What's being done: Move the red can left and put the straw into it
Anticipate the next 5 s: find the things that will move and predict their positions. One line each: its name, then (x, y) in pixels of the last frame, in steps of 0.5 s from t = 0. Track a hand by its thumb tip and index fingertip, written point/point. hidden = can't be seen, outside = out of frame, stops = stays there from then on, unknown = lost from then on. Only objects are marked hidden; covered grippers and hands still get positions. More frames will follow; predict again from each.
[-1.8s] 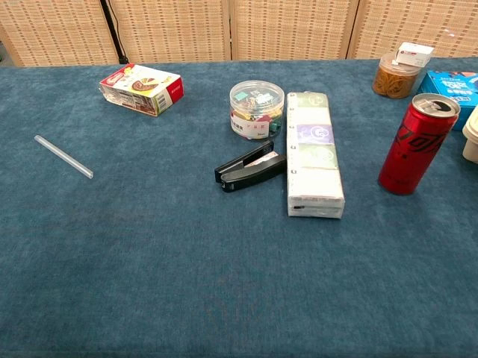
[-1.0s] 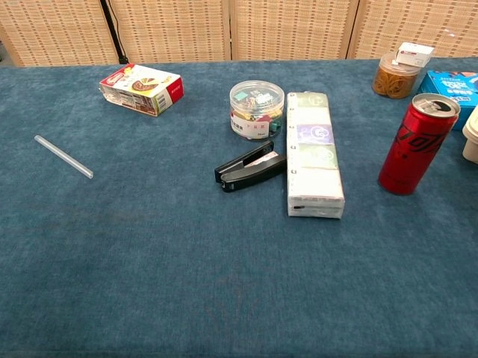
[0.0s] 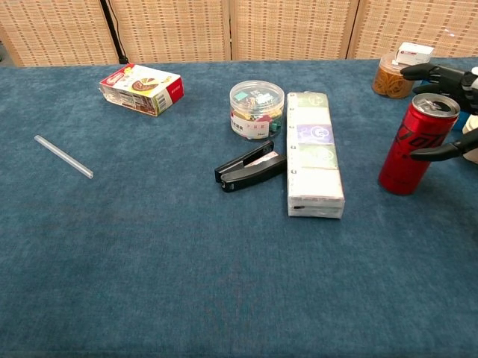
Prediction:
red soda can: (416, 145) (418, 147) (406, 127) (327, 98) (217, 138) (182, 180) (159, 193) (161, 194) (165, 195) (165, 190) (163, 194)
right robot hand: (412, 154)/(402, 72) (408, 143)/(400, 92) (402, 109)/(396, 78) (317, 81)/(310, 46) (195, 126)/(184, 88) (157, 177)/(142, 139) (133, 194)/(117, 156) (136, 198)/(119, 160) (143, 183)/(119, 152) (147, 177)/(117, 145) (148, 180)/(112, 137)

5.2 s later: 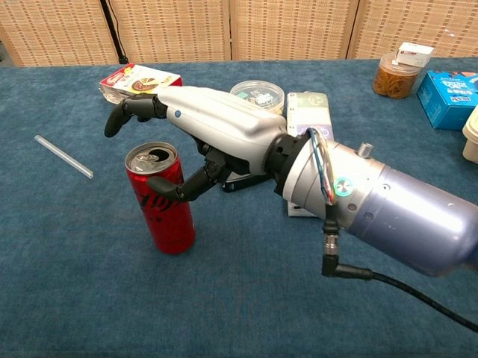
left robot hand: outside outside outside outside (17, 169)/(51, 85) (67, 175)/(102, 102) (92, 168)/(124, 99) (111, 142)/(135, 75) (72, 141)/(94, 74) (40, 149)/(58, 85) (38, 154)/(59, 99)
right robot hand: (148, 182)/(109, 134) (144, 163)/(100, 108) (238, 157)/(174, 42) (446, 133)/(396, 22) outside outside outside outside outside outside outside

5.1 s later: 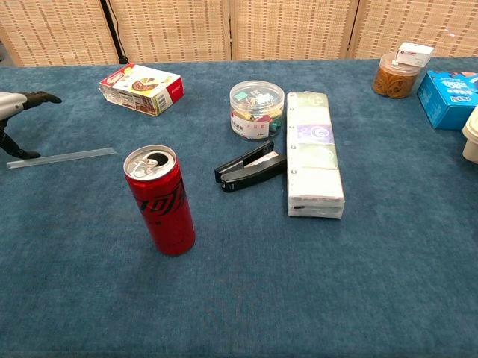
clear plastic straw: (61, 158) (58, 166) (60, 163) (60, 163) (58, 162) (55, 160) (54, 151) (53, 148) (53, 148) (66, 159) (84, 167)
left robot hand: (39, 155)/(61, 101) (34, 163)/(64, 98) (46, 154)/(77, 85) (89, 149)/(119, 79) (110, 154)/(138, 87) (98, 151)/(124, 87) (64, 147)/(87, 84) (15, 149)/(37, 83) (10, 160)/(35, 102) (54, 162)/(83, 98) (57, 169)/(97, 101)

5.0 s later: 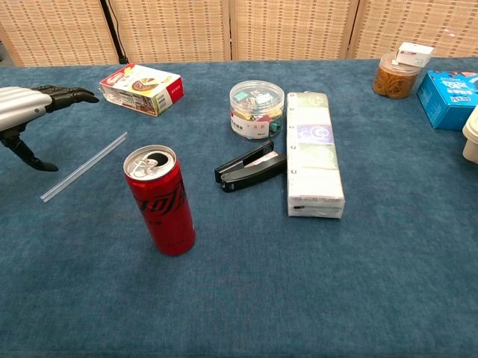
clear plastic straw: (84, 167) (88, 169) (88, 169) (88, 169) (88, 169) (86, 169) (71, 169) (73, 147) (73, 95) (66, 36) (73, 50)
left robot hand: (57, 169)/(97, 101) (41, 180)/(91, 134) (32, 190)/(82, 162) (34, 195)/(80, 172) (45, 197)/(86, 178) (50, 196)/(77, 186) (55, 193)/(69, 188) (57, 170)/(68, 163) (40, 93)/(43, 82) (0, 9)/(3, 0) (0, 7)/(5, 1)

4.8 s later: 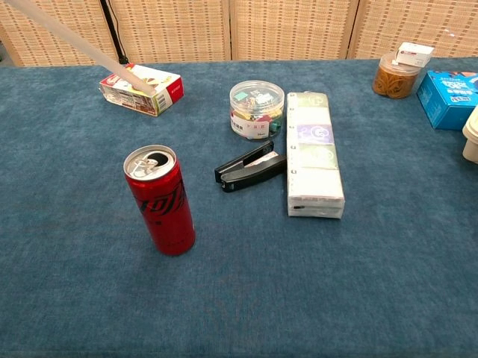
clear plastic straw: (75, 40) (70, 65) (70, 76) (70, 83) (72, 84) (75, 88) (80, 92) (99, 109) (107, 108) stops
left robot hand: (0, 0)/(7, 0) (0, 19)/(1, 2) (0, 33)/(5, 17) (1, 43)/(9, 28) (7, 46)/(15, 33) (14, 51)/(23, 39) (32, 63)/(41, 52) (58, 77)/(71, 68) (78, 57)/(153, 14) (21, 32)/(93, 0) (51, 57)/(117, 3)

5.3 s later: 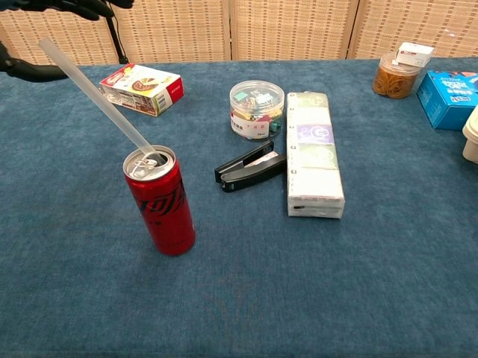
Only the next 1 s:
clear plastic straw: (106, 107) (146, 150) (159, 162)
left robot hand: (69, 72)/(131, 4) (104, 60)/(162, 0) (55, 32)/(114, 0)

